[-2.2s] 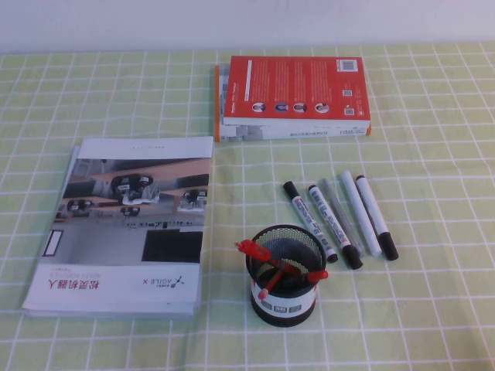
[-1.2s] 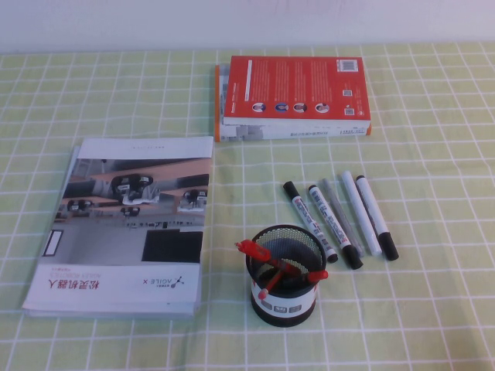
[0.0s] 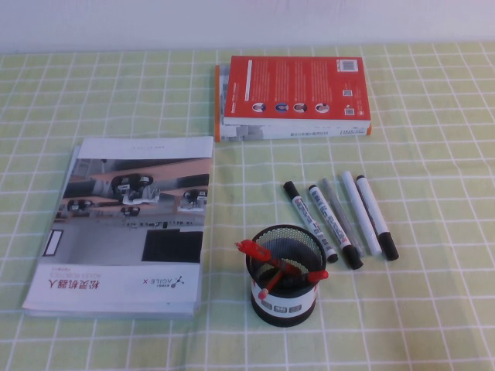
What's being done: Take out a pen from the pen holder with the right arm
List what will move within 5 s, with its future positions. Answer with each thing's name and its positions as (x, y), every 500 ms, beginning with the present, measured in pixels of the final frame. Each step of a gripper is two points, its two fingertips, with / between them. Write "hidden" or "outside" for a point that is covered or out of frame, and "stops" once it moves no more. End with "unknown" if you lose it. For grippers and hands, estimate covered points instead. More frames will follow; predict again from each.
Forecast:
black marker with red caps: (295, 284) (295, 284) (295, 284) (295, 284) (295, 284) (295, 284) (295, 284) (295, 284) (295, 279) (295, 270) (295, 261)
red pen: (271, 260) (271, 260) (271, 260) (271, 260) (271, 260) (271, 260) (271, 260) (271, 260) (271, 258) (272, 254) (273, 250)
red pencil with eraser: (275, 278) (275, 278) (275, 278) (275, 278) (275, 278) (275, 278) (275, 278) (275, 278) (272, 271) (266, 260) (260, 248)
black robot gripper: outside outside outside (367, 190)/(384, 180) (342, 258)/(370, 230) (323, 320)/(350, 281) (311, 305)/(338, 269) (299, 289)/(327, 258) (299, 276)/(322, 250) (305, 264)/(323, 245) (311, 253)/(324, 239)

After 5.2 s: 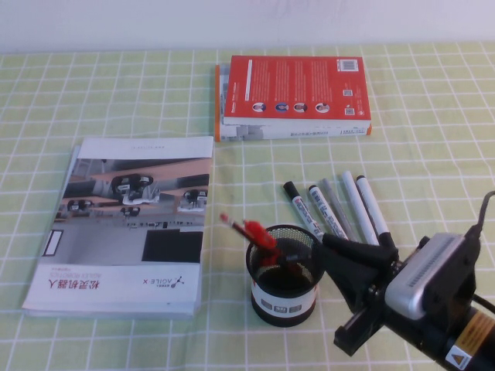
black marker with red caps: (295, 257) (307, 258) (319, 259) (371, 242) (423, 224) (451, 210) (422, 208) (406, 210) (399, 214) (395, 216) (395, 216)
red pen: (273, 248) (272, 255) (271, 262) stops
red pencil with eraser: (258, 243) (265, 261) (273, 279) stops
black robot gripper: (314, 248)/(324, 237) (327, 246)/(338, 235) (340, 244)/(352, 233) (389, 219)/(399, 210) (437, 194)/(445, 187) (450, 165)/(461, 161) (418, 167)/(428, 162) (397, 168)/(411, 163) (385, 168)/(404, 164) (405, 151)/(425, 148) outside

